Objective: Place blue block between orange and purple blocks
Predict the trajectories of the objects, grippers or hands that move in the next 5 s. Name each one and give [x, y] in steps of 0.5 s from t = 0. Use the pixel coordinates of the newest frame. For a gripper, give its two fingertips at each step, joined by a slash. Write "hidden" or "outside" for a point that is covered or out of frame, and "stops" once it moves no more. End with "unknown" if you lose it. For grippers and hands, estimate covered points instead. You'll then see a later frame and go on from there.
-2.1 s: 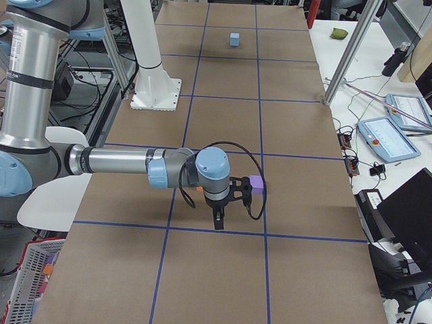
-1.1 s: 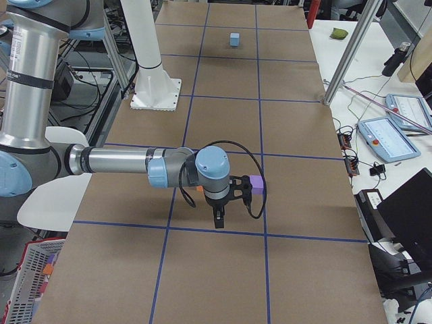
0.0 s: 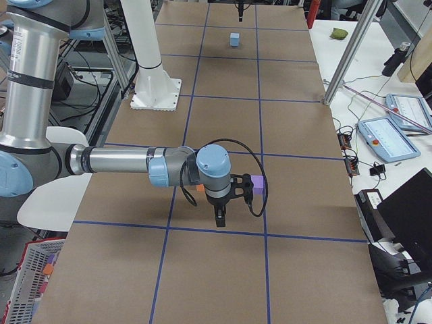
light blue block: [234, 40] [234, 40] [234, 40] [234, 40] [235, 40] [237, 40] [238, 40] hidden hidden hidden [238, 94]
robot's left gripper: [241, 16]/[240, 22] [238, 26]/[238, 33] [237, 31]/[237, 38] [234, 35]/[234, 42] [234, 37]/[233, 42] [234, 36]/[234, 40] [236, 41]/[236, 45] [232, 57]/[232, 61] [235, 73]/[235, 78] [236, 87]/[237, 93] [237, 91]/[237, 97]
robot's right gripper: [221, 198]/[222, 222] [221, 198]/[222, 222] [221, 198]/[222, 222] [220, 199]/[221, 222] [220, 198]/[221, 222] [219, 199]/[220, 223] [224, 187]/[224, 210] [236, 152]/[235, 173] [245, 127]/[244, 147] [247, 102]/[247, 120] [249, 79]/[248, 95]

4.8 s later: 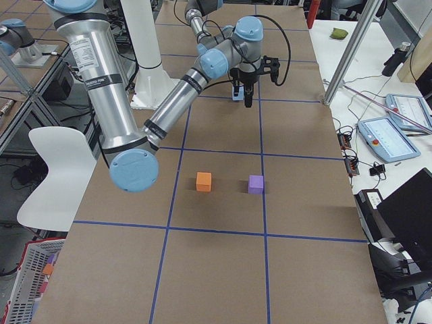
light blue block: [238, 93] [238, 94] [238, 95] [238, 95] [238, 95] [238, 95] [238, 95] [238, 95] [237, 92] [237, 88] [243, 110]
robot's left gripper: [236, 90]/[237, 96] [237, 89]/[237, 97] [240, 83]/[241, 92] [246, 66]/[247, 74] [248, 48]/[247, 55] [250, 31]/[249, 39] [251, 27]/[250, 34] [252, 25]/[250, 32] [252, 17]/[252, 25] [254, 11]/[255, 19] outside/[254, 5]
robot's right gripper: [249, 89]/[248, 106] [246, 72]/[245, 87] [240, 64]/[240, 79] [235, 60]/[234, 74] [236, 64]/[236, 76] [240, 77]/[241, 87] [239, 85]/[240, 95] [237, 90]/[238, 99] [238, 93]/[239, 99] [237, 87]/[238, 93] [240, 93]/[240, 100]

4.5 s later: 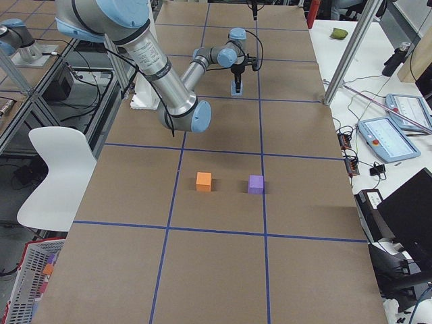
light blue block: [237, 88] [243, 110] [250, 132] [249, 155] [240, 178] [231, 176] [231, 178] [231, 180] [231, 181] hidden hidden
robot's left gripper: [254, 11]/[255, 19] outside/[254, 5] outside/[253, 4] outside/[252, 4] outside/[252, 4] outside/[253, 4] outside/[254, 4] outside/[253, 4] outside/[254, 4] outside/[253, 4] outside/[249, 2]
robot's right gripper: [237, 87]/[238, 93] [240, 93]/[240, 100] [254, 117]/[256, 126] [248, 160]/[250, 171] [241, 173]/[241, 184] [232, 172]/[232, 182] [232, 173]/[232, 183] [232, 176]/[232, 187] [235, 170]/[235, 186] [244, 160]/[243, 178] [237, 176]/[240, 196]

